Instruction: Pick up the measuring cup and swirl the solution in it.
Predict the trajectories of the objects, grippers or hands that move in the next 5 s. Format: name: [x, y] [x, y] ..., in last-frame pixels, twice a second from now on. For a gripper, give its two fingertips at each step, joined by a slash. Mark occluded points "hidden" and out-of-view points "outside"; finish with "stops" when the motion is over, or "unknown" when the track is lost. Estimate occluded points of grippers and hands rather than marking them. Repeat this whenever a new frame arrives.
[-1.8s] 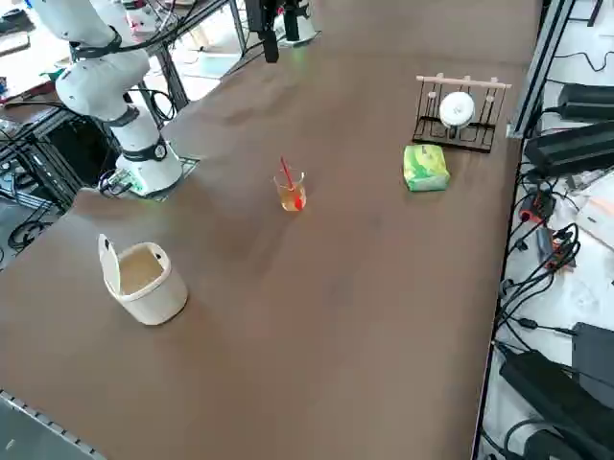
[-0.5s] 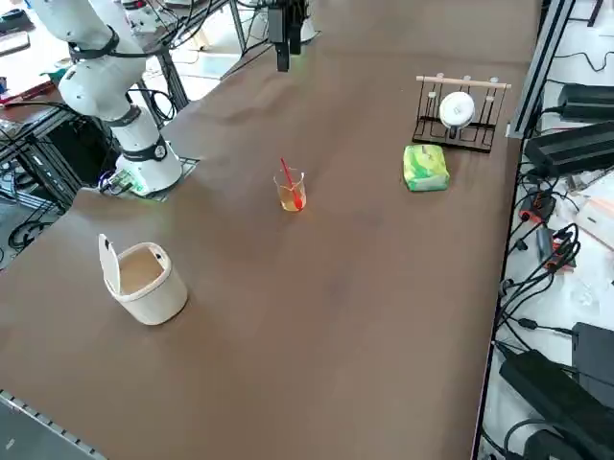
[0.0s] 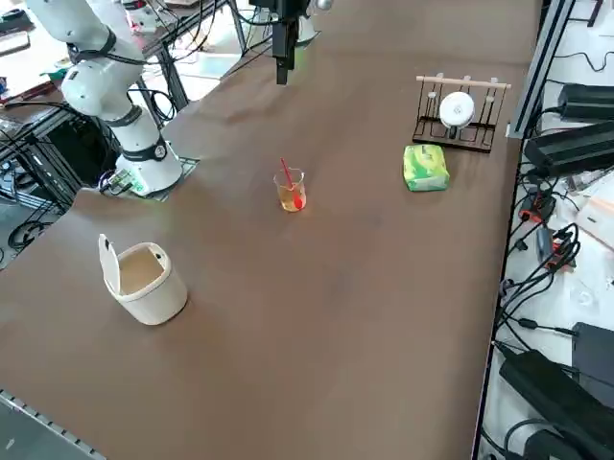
gripper: [281, 83]/[289, 70] [286, 100]/[289, 88] [285, 127]/[289, 117] [283, 148]/[286, 137] [279, 165]/[280, 155] [280, 171]/[281, 162] [283, 170]/[283, 163] [282, 172]/[282, 165] stops

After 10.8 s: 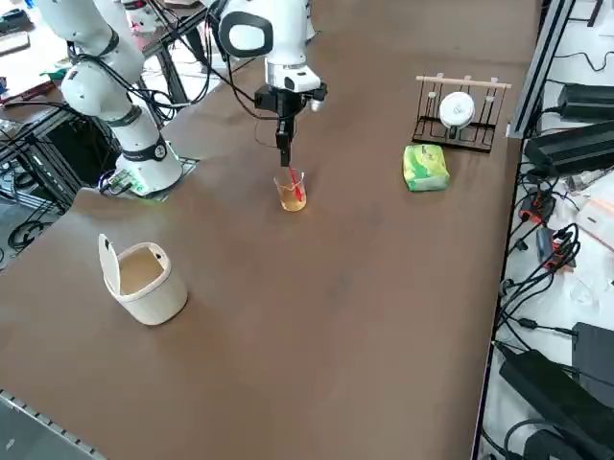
gripper: [285, 164]/[286, 164] [285, 166]/[285, 166] [282, 172]/[282, 171] [294, 174]/[294, 173] [292, 166]/[292, 165] [282, 165]/[282, 164] [281, 172]/[281, 171] [292, 167]/[292, 166] [293, 160]/[293, 160] [283, 165]/[283, 164] [283, 171]/[283, 171]

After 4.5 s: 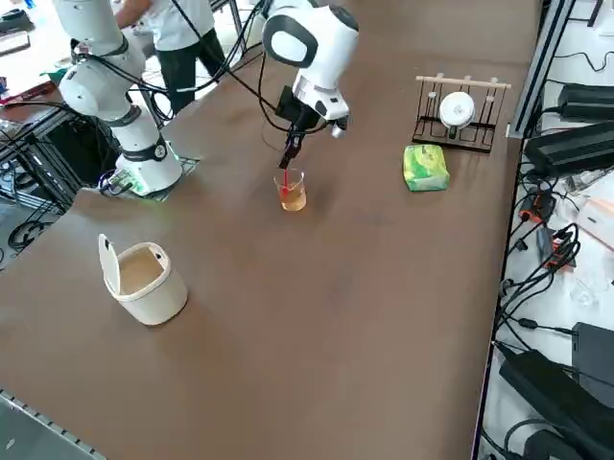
gripper: [283, 165]/[283, 164] [283, 171]/[283, 171] [294, 170]/[294, 169] [298, 167]/[298, 167] [290, 162]/[290, 161] [283, 168]/[283, 167] [290, 167]/[290, 166] [296, 161]/[296, 160] [290, 160]/[290, 159] [285, 169]/[285, 168] [290, 170]/[290, 170]

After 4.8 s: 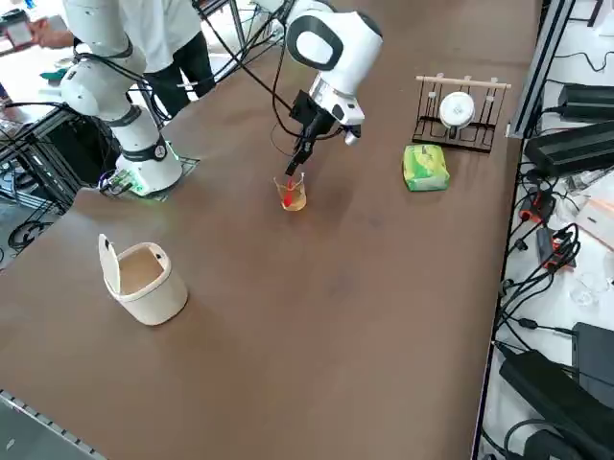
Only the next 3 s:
gripper: [288, 171]/[288, 171] [290, 170]/[290, 170] [291, 172]/[296, 165] [298, 168]/[306, 155] [304, 162]/[311, 148] [316, 129]/[323, 113] [316, 107]/[330, 87]

